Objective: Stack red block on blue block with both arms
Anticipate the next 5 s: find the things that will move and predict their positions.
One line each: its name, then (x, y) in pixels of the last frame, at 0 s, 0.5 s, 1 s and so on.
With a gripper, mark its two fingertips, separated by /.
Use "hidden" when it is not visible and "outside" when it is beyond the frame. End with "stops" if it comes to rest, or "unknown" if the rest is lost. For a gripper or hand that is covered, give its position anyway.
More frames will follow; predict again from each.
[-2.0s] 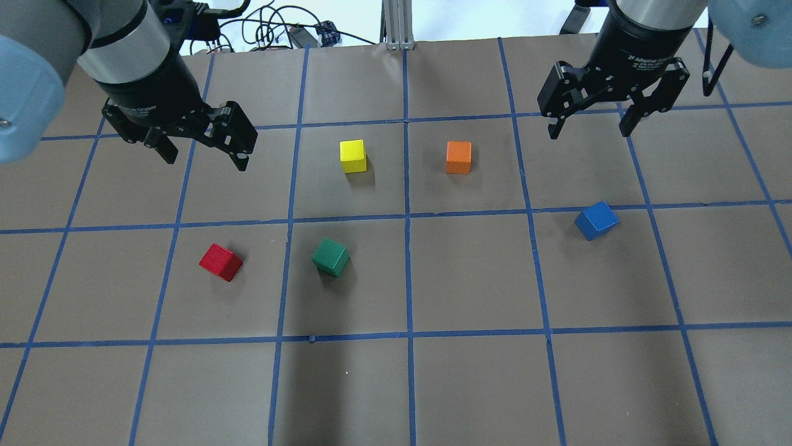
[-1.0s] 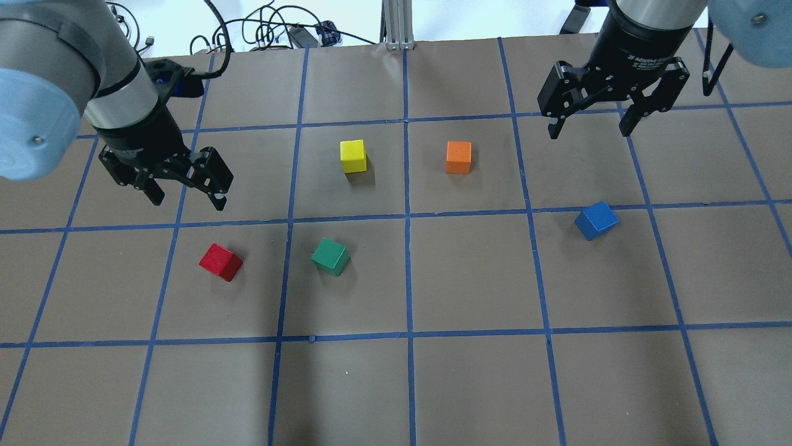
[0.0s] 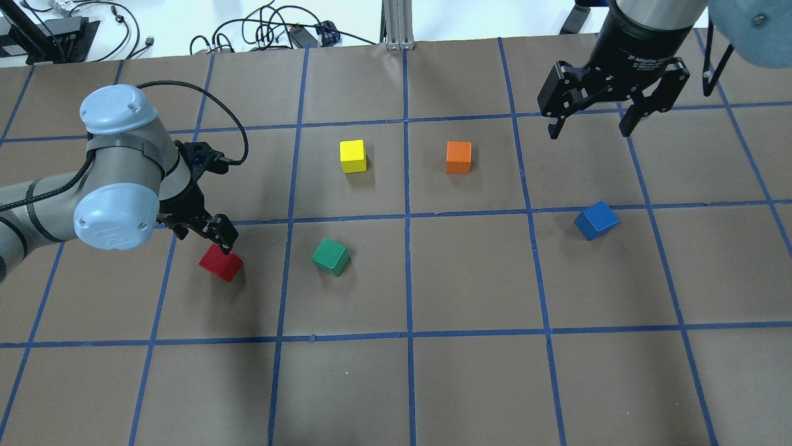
red block: (220, 261) (220, 261) (220, 259) (232, 245) (277, 214) (326, 201) (377, 198) (406, 198) stops
robot's left gripper: (187, 237)/(228, 250) (196, 252)/(231, 268) (205, 260)/(234, 273) (217, 247)/(237, 256) (258, 218)/(282, 222) (341, 197)/(368, 197) (389, 194)/(415, 193) (394, 205)/(419, 205) (388, 198)/(422, 197) (326, 159)/(374, 161) (233, 132)/(288, 137)
robot's right gripper: (554, 134)/(620, 132) (554, 135)/(620, 132) (554, 138)/(619, 136) (554, 139)/(619, 137) (554, 138)/(619, 136) (555, 138)/(620, 135) (569, 140)/(635, 134) (573, 140)/(639, 134) (571, 130)/(636, 125) (563, 127)/(625, 122) (517, 120)/(571, 116)

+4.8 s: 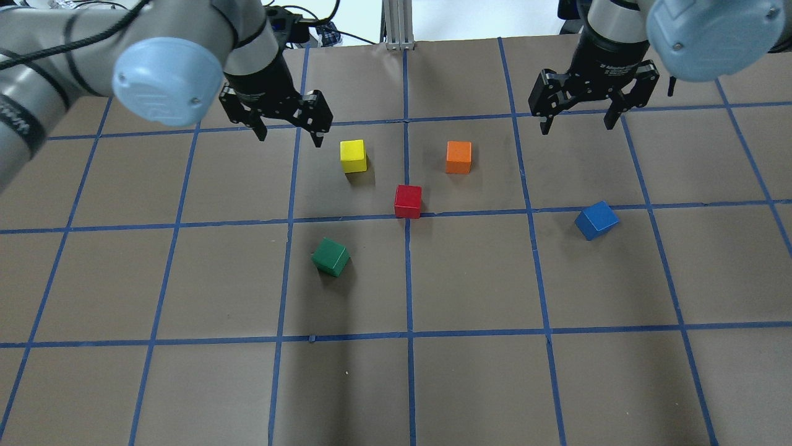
red block: (407, 202) (407, 202) (407, 202) (407, 202) (407, 202) (415, 196) (435, 178) (456, 161) (507, 152) (589, 162) (605, 180)
robot's left gripper: (269, 138)/(320, 143) (212, 127)/(271, 132) (191, 139)/(254, 145) (188, 140)/(251, 147) stops
robot's right gripper: (546, 129)/(605, 125) (474, 115)/(524, 114) (426, 138)/(473, 141) (402, 168)/(446, 169) (388, 190)/(430, 193) (390, 197)/(424, 200) (398, 201)/(422, 204) (413, 175)/(440, 177) (491, 148)/(520, 149) (580, 166)/(608, 163) (597, 187)/(621, 179)

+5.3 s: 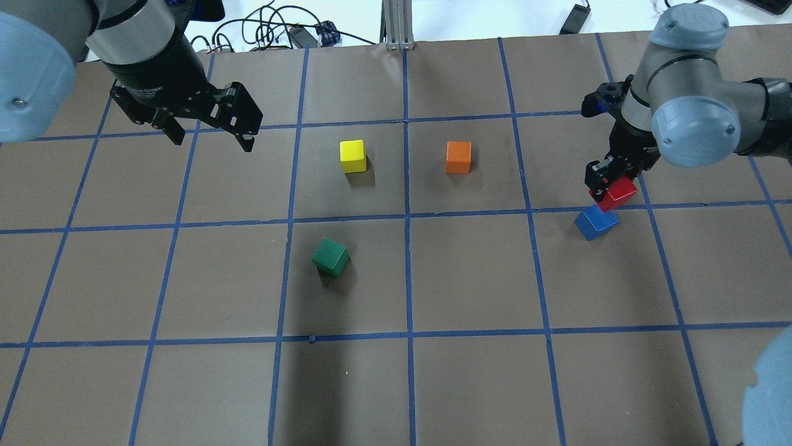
red block: (615, 192) (611, 199) (606, 206) stops
robot's right gripper: (599, 196)/(622, 186) (596, 202)/(620, 191) (594, 209)/(617, 199) (594, 210)/(617, 200) (594, 211)/(618, 200) (589, 207)/(629, 190) (605, 170)/(653, 155) (600, 141)/(661, 131) (557, 143)/(620, 137) (514, 146)/(577, 146) (536, 137)/(601, 141)

